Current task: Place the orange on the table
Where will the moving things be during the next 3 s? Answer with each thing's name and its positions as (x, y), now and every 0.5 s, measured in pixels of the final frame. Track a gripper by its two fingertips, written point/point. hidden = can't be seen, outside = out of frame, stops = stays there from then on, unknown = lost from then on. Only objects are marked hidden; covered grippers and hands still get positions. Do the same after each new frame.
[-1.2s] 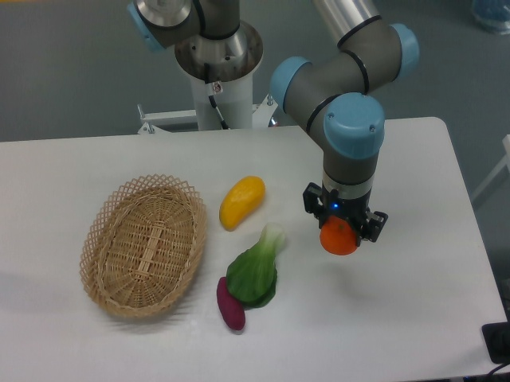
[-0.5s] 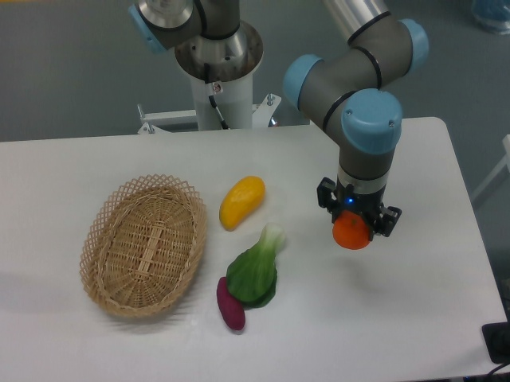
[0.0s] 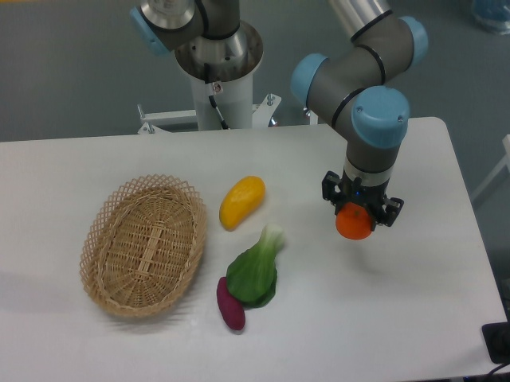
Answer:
orange: (354, 221) (335, 207) (315, 196) (309, 196) stops
gripper: (368, 224)/(342, 213) (350, 210)/(328, 196) (326, 198)/(306, 183) (323, 204)/(292, 180) (348, 221)/(313, 198) (371, 228)/(332, 205) (374, 239)/(335, 214)

